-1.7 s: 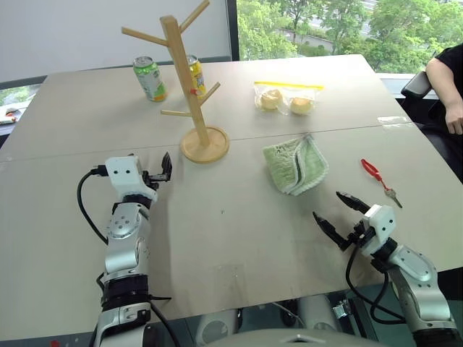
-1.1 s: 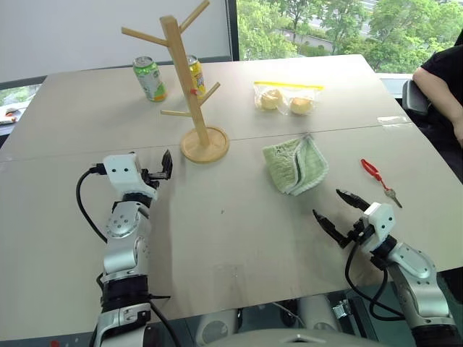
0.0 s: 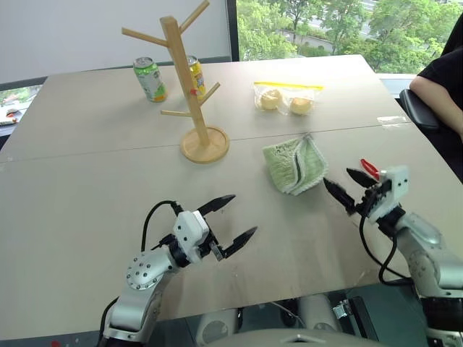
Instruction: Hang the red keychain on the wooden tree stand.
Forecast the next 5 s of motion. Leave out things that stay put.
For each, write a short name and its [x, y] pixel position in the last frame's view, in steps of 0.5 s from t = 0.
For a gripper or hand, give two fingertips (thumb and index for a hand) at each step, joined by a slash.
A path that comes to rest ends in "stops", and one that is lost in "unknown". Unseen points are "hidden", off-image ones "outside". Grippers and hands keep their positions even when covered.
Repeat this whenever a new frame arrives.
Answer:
green folded towel: [295, 165] [295, 165] [295, 165] [295, 165] [294, 165] [295, 165] [347, 146] [414, 125] [410, 140] stops
left gripper: [236, 195]/[258, 226] [236, 195]/[258, 226] [236, 195]/[258, 226] [237, 195]/[259, 226] [239, 194]/[261, 225] [239, 191]/[262, 222] [242, 189]/[264, 220] [245, 187]/[267, 218] [245, 187]/[267, 217] [255, 198]/[272, 235] [265, 210]/[277, 252]
right gripper: [323, 177]/[346, 168] [308, 173]/[331, 163] [294, 169]/[317, 159] [292, 166]/[312, 157] [301, 166]/[315, 162] [300, 169]/[308, 168] [350, 152]/[354, 150] [413, 132]/[417, 130] [405, 141]/[422, 137] [385, 165]/[405, 156] [365, 189]/[388, 176]
human hand: outside outside outside outside outside [441, 157]/[456, 165] [443, 147]/[456, 156] [447, 138]/[457, 148] [447, 148]/[459, 156] [445, 145]/[456, 157] [443, 142]/[454, 158]

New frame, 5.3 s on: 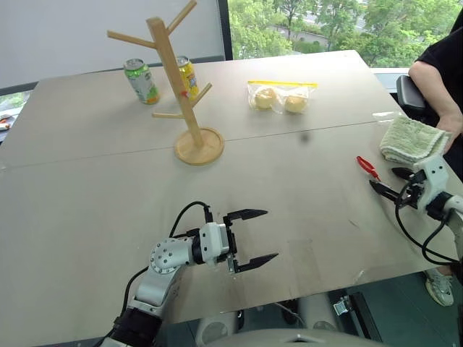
red keychain with key: [379, 180] [375, 179] [370, 179] [349, 145] [261, 91] [230, 97] [206, 97] [200, 103] [200, 100] [206, 106] [191, 107]
left gripper: [268, 212]/[279, 254] [266, 216]/[278, 257] [265, 214]/[277, 254] [252, 171]/[275, 202] [180, 93]/[223, 100] [174, 134]/[214, 137] [170, 140]/[209, 142] [162, 124]/[207, 127] [162, 121]/[207, 125] stops
right gripper: [369, 180]/[391, 168] [349, 179]/[371, 168] [357, 175]/[361, 172] [346, 143]/[349, 140] [260, 88]/[263, 82] [223, 90]/[226, 84] [202, 93]/[205, 88] [200, 100]/[203, 95] [198, 99]/[200, 94] [200, 102]/[203, 97] [194, 106]/[209, 88]

